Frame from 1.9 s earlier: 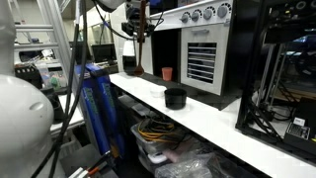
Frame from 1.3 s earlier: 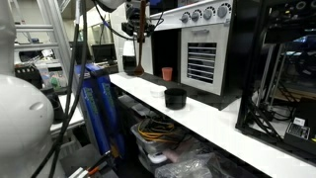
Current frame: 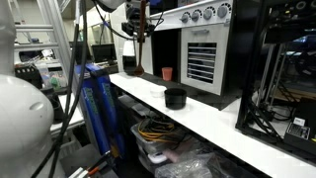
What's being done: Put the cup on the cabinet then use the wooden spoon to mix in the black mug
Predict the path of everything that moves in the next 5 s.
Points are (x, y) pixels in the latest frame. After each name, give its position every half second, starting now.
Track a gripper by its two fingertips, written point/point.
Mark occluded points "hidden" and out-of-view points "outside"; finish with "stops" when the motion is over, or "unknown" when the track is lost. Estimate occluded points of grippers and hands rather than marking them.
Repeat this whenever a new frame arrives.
wooden spoon: (141, 40) (158, 38) (176, 39) (182, 44) (178, 48) (178, 55) (178, 56) (178, 56) (179, 62) (179, 67) (179, 72)
gripper: (144, 41)/(141, 41) (162, 33)/(159, 34) (182, 32)/(179, 33) (184, 40)/(182, 41) (179, 44)/(177, 45) (180, 50)/(178, 51) (180, 52)/(178, 52) (180, 52)/(178, 52) (180, 57)/(178, 58) (180, 62)/(179, 62) (181, 67)/(179, 68)

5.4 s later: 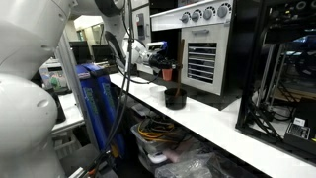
wooden spoon: (180, 73) (182, 75) (181, 76) (178, 76) (176, 76) (174, 77) (178, 77) (180, 76) (177, 76) (174, 77) (171, 76)
gripper: (181, 67)/(180, 68) (183, 70)/(182, 70) (182, 72)/(181, 72) (178, 71)/(177, 72) (174, 71)/(173, 71) (175, 71)/(174, 72) (180, 73)/(179, 73) (182, 69)/(180, 70) (178, 70)/(176, 71) (174, 71)/(173, 71) (171, 70)/(171, 71)

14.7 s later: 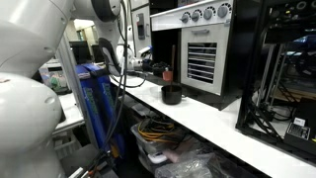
wooden spoon: (172, 75) (173, 69) (169, 55) (166, 42) (168, 44) (177, 51) (191, 66) (197, 75) (198, 81) (199, 86) (200, 86)
gripper: (173, 68)/(172, 69) (174, 63)/(173, 63) (171, 47)/(170, 47) (166, 37)/(165, 37) (167, 41)/(166, 42) (180, 50)/(178, 51) (193, 65)/(191, 66) (203, 83)/(201, 85) (203, 85)/(201, 87) stops

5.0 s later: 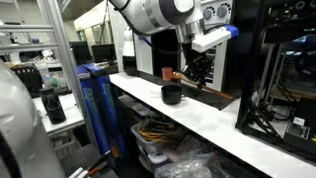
wooden spoon: (200, 86) (201, 93) (202, 101) (199, 105) (196, 110) (194, 116) (194, 119) (194, 122) stops
gripper: (203, 86)/(201, 88) (204, 94)/(202, 95) (205, 101)/(203, 102) (203, 107)/(200, 108) (199, 111)/(197, 112) (197, 116)/(195, 118) (196, 120)/(194, 121) (198, 121)/(194, 123) (201, 106)/(190, 112) (180, 74)/(169, 81) (158, 42)/(144, 49)

